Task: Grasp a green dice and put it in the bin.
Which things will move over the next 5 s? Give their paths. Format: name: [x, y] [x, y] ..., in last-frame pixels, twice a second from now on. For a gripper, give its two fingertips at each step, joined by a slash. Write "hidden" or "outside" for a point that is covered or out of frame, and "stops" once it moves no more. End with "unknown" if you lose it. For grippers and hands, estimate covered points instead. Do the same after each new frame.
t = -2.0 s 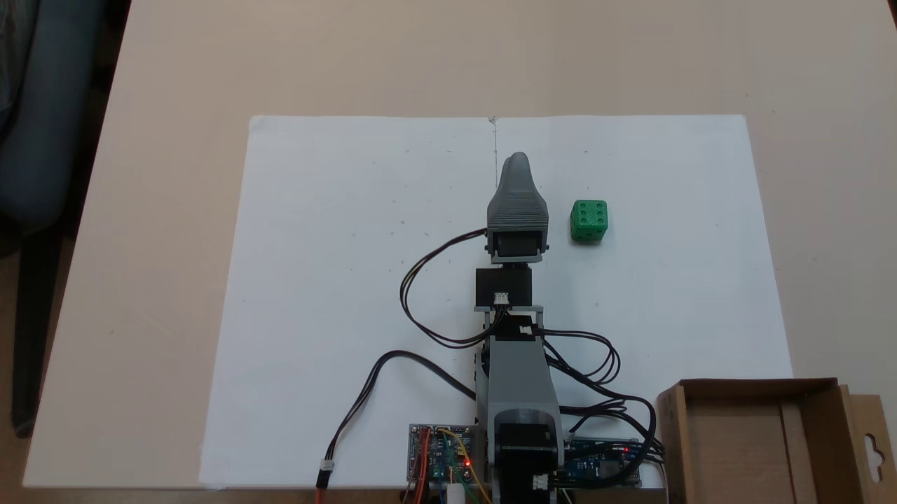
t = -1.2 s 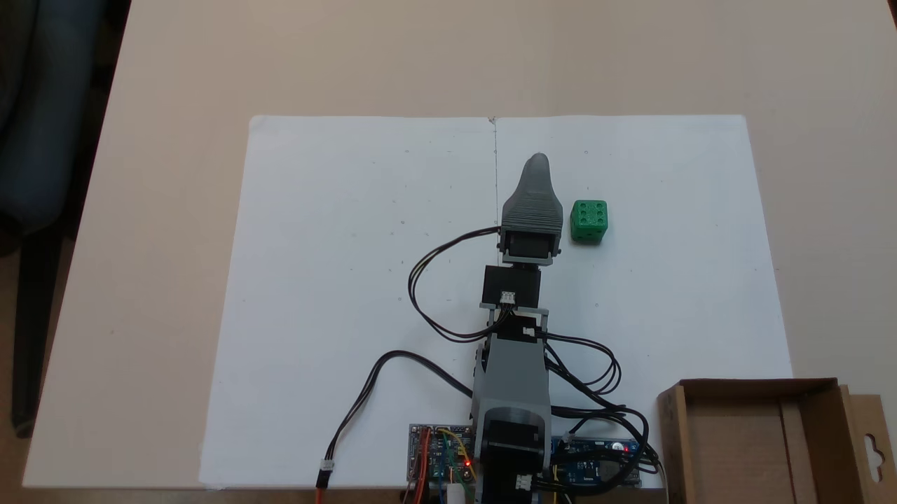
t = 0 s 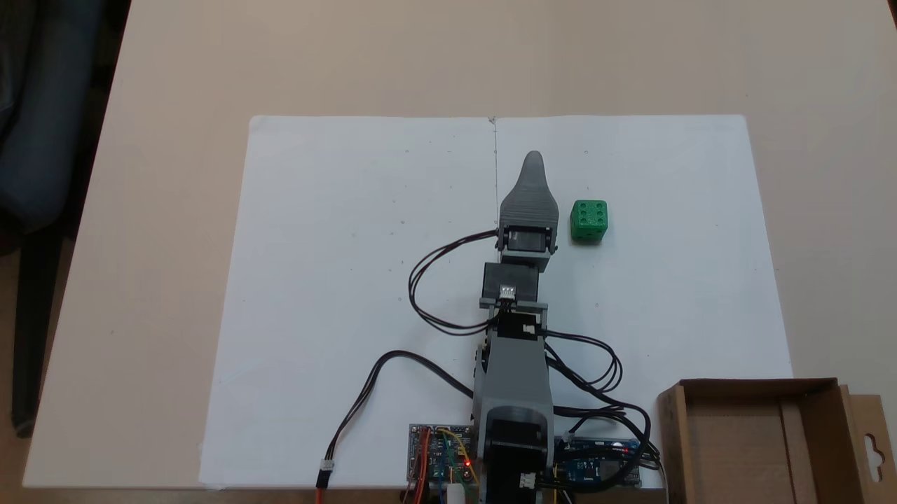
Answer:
gripper: [535, 152]/[529, 155] [547, 36]/[538, 69] [533, 78]/[526, 130] [530, 108]/[528, 164] [568, 96]/[564, 153] [601, 115]/[596, 170] [605, 128]/[604, 181] [617, 125]/[615, 176] stops

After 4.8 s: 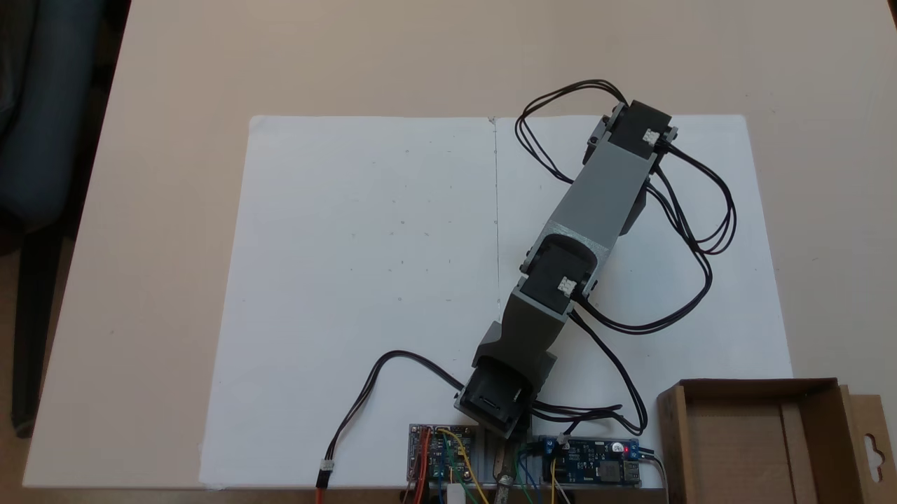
gripper: [620, 130]/[616, 178] [620, 131]/[616, 179] [615, 136]/[610, 182] [611, 144]/[607, 189] [607, 154]/[604, 195] [606, 172]/[605, 194] [600, 146]/[599, 169] [698, 159]/[683, 182] [887, 369]/[852, 376] outside/[872, 464] outside/[861, 456]

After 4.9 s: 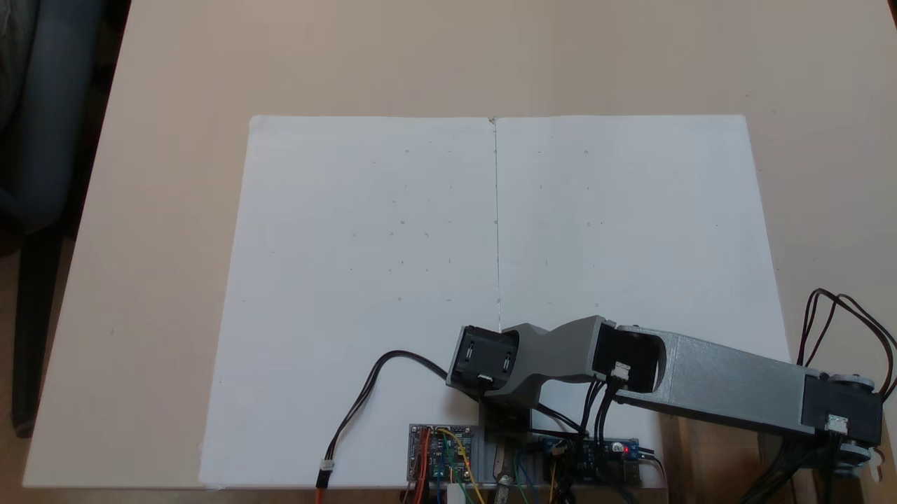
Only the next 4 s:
gripper: outside/[864, 459] outside/[878, 322] outside/[688, 52] outside/[598, 24] [541, 22]/[528, 71] [516, 113]/[507, 151] [512, 166]/[504, 196] [518, 154]/[508, 175] [521, 154]/[510, 164]

